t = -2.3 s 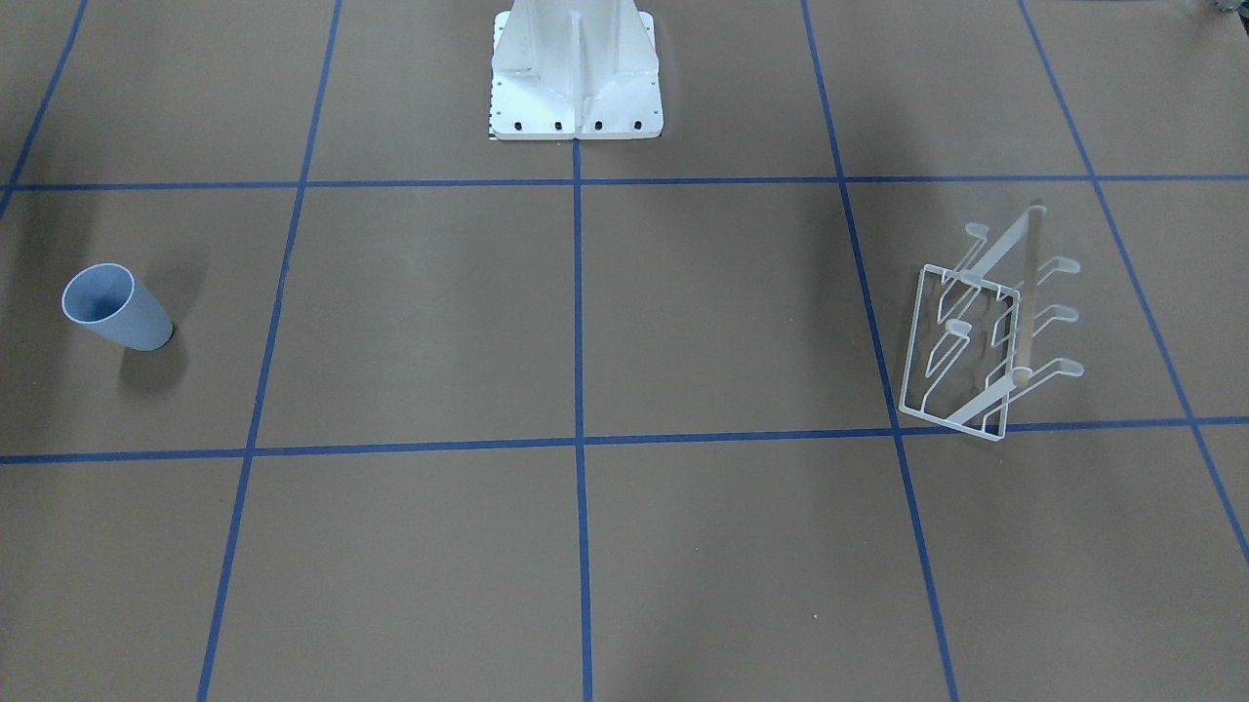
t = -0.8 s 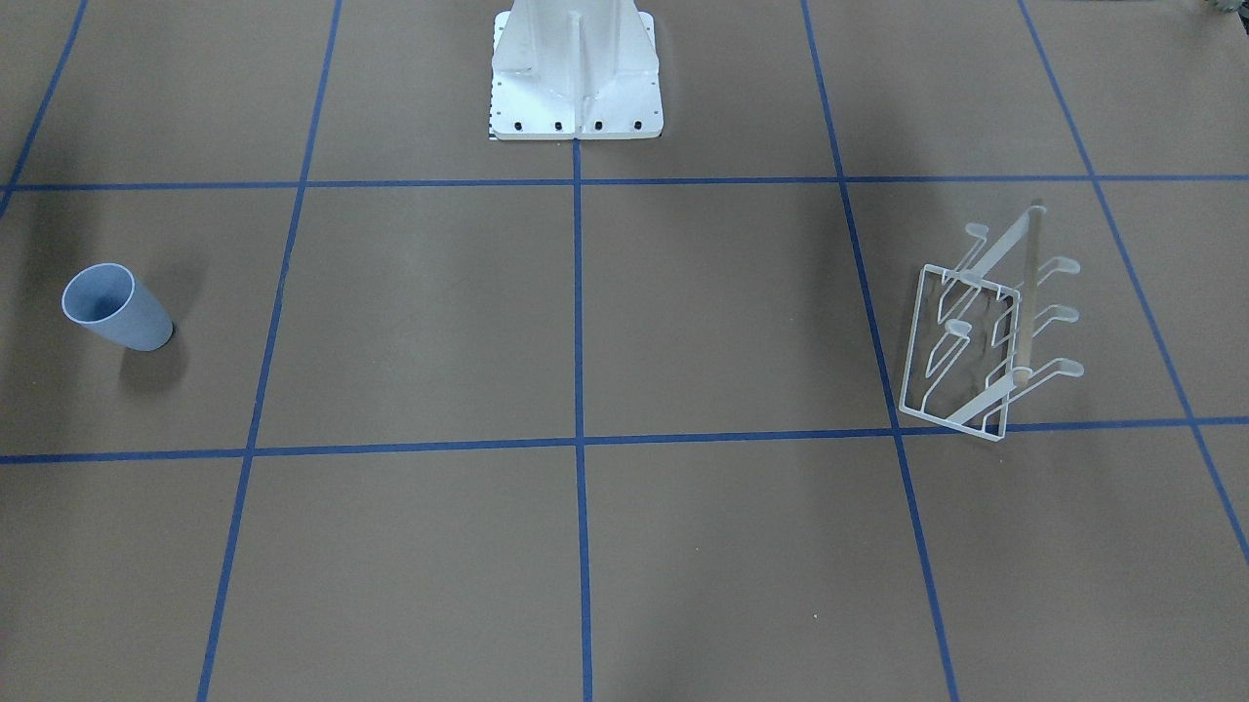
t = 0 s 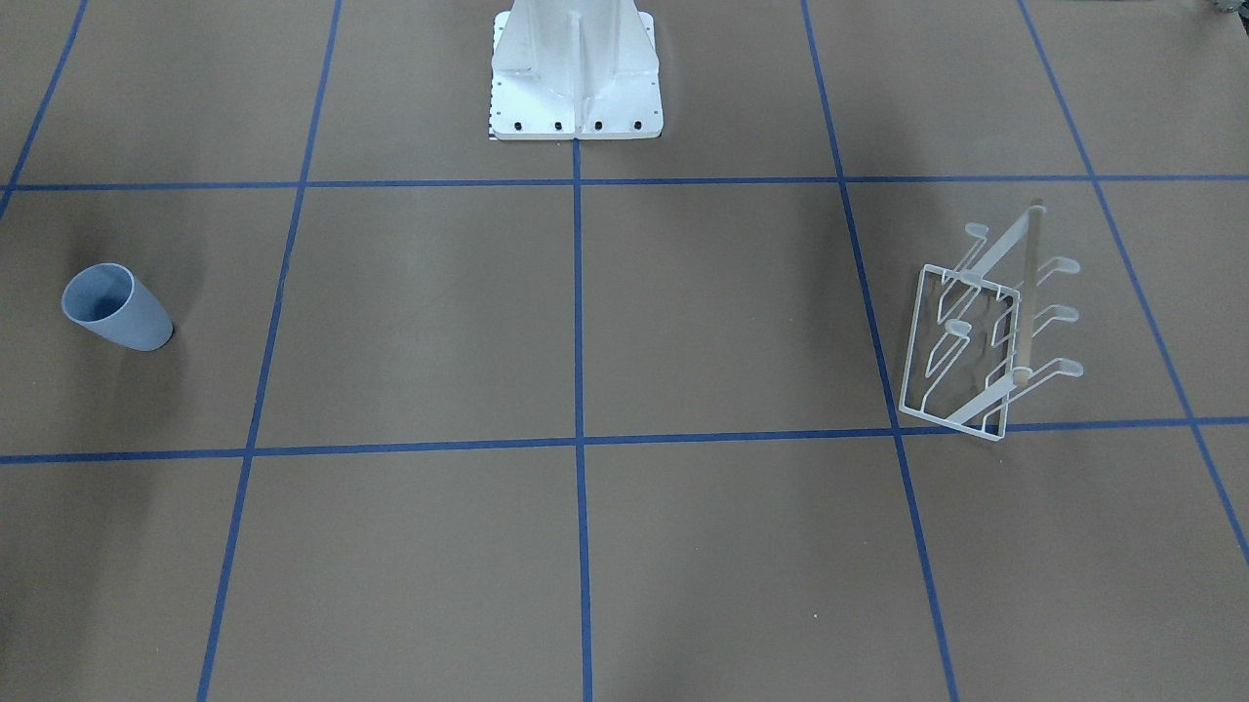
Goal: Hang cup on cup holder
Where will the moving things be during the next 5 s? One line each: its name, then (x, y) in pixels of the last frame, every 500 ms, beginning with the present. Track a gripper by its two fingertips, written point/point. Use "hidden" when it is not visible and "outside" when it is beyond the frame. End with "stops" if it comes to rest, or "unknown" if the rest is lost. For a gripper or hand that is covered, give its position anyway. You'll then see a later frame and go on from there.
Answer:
light blue cup: (119, 308) (119, 308) (119, 308) (119, 308) (119, 308) (134, 307) (182, 302) (231, 297) (314, 252) (374, 181) (415, 126)
robot's left gripper: outside outside outside outside outside outside outside outside (1237, 266)/(1172, 245) (987, 242)/(941, 209) (814, 172)/(781, 120)
robot's right gripper: outside (62, 297)/outside (93, 299)/(15, 315) (101, 296)/(25, 312) (109, 296)/(40, 310) (98, 305)/(82, 309) (109, 296)/(105, 297) (182, 306)/(179, 308) (289, 264)/(286, 266) (339, 195)/(337, 197) (408, 123)/(407, 127)

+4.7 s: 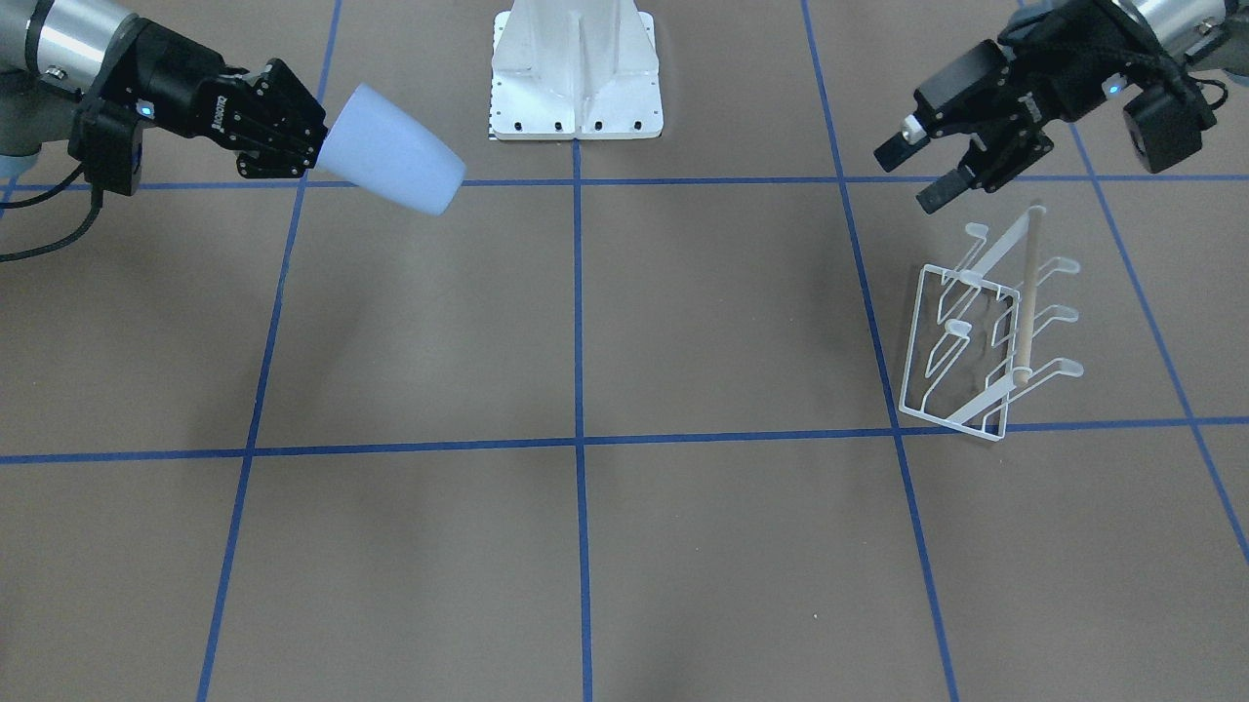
light blue cup: (392, 150) (430, 110) (467, 71) (504, 31) (512, 24) (519, 19) (526, 15) (532, 11) (536, 7) (540, 4) (602, 56)
robot's left gripper: (916, 211)/(874, 171) (749, 148)/(725, 88) (636, 96)/(622, 28) (601, 82)/(585, 15) (591, 76)/(573, 6) (575, 63)/outside (569, 58)/outside (563, 54)/outside (563, 50)/outside (569, 40)/outside (623, 75)/(607, 20)
robot's right gripper: (369, 168)/(367, 171) (427, 100)/(426, 104) (486, 57)/(486, 61) (496, 48)/(496, 52) (503, 38)/(503, 42) (510, 34)/(510, 38) (517, 29)/(517, 33) (519, 27)/(519, 32) outside/(513, 57) (475, 4)/(483, 88) (409, 77)/(408, 157)

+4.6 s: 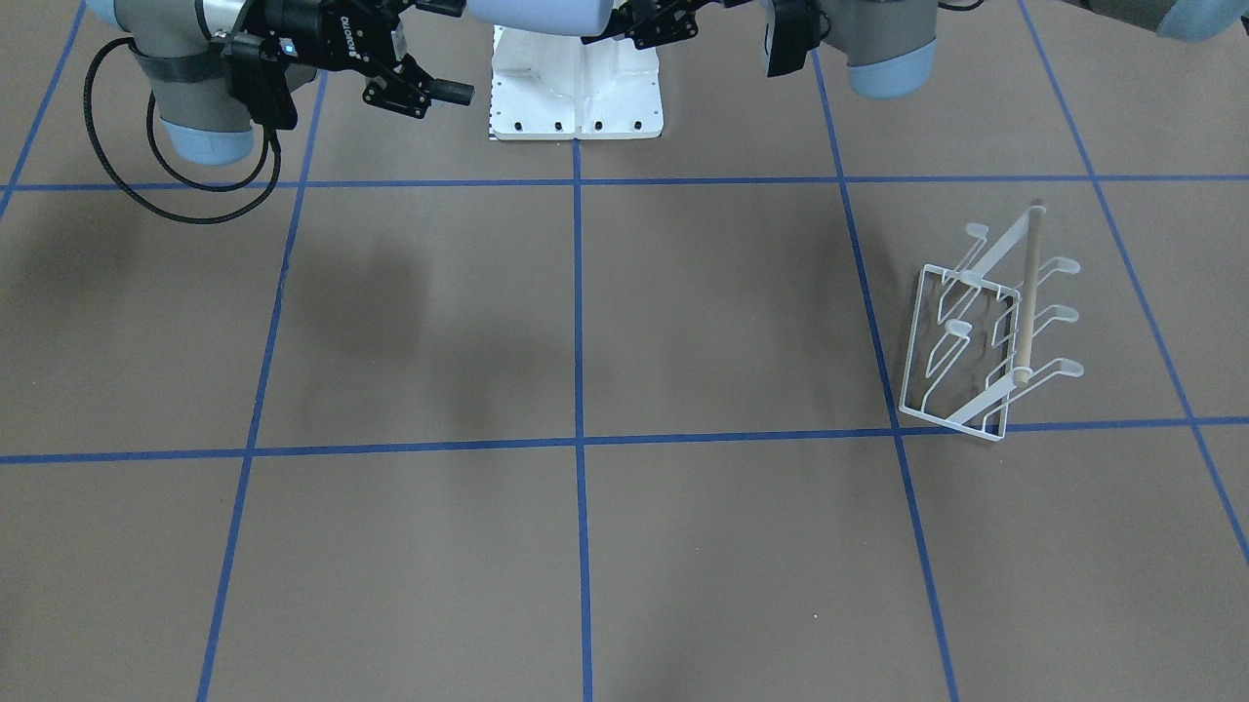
light blue cup: (541, 4) (610, 63) (694, 121) (807, 180) (920, 238) (1012, 285) (1053, 305) (1088, 324) (1053, 322) (1019, 320) (999, 318)
robot's left gripper: (571, 39)/outside (635, 86)/(619, 31) (714, 175)/(690, 129) (791, 242)/(759, 205) (943, 279)/(902, 248) (1096, 295)/(1047, 272) (1166, 320)/(1107, 308) (1155, 321)/(1092, 314) (1102, 318)/(1036, 314) (1072, 322)/(1006, 320) (1058, 319)/(993, 317)
robot's right gripper: (469, 11)/(476, 94) (395, 93)/(391, 173) (237, 278)/(194, 346) (76, 400)/outside outside outside outside outside stops

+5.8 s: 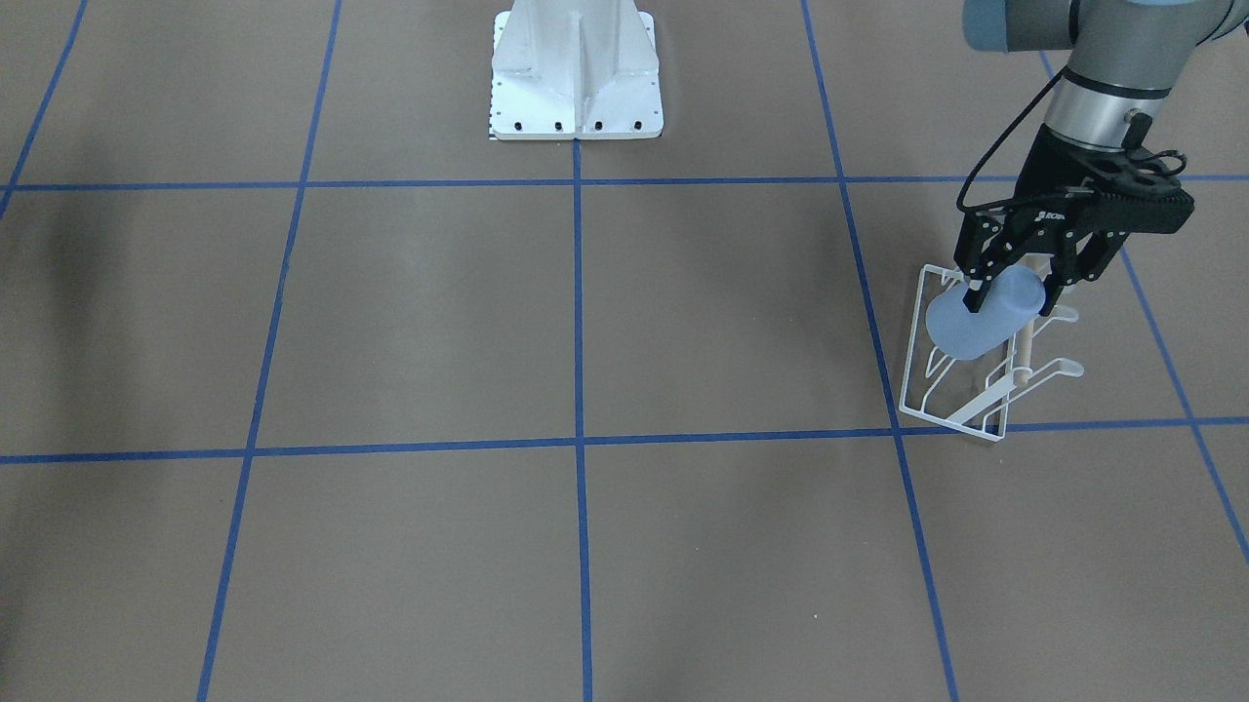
light blue cup: (984, 312) (976, 312) (977, 320) (965, 328) (950, 337) (935, 345) stops
robot's left gripper: (1037, 316)/(974, 313) (1028, 316)/(966, 313) (1025, 323)/(964, 321) (1045, 323)/(961, 323) (1056, 313)/(972, 308) (1230, 284)/(1135, 273) outside/(1247, 251) outside outside outside outside

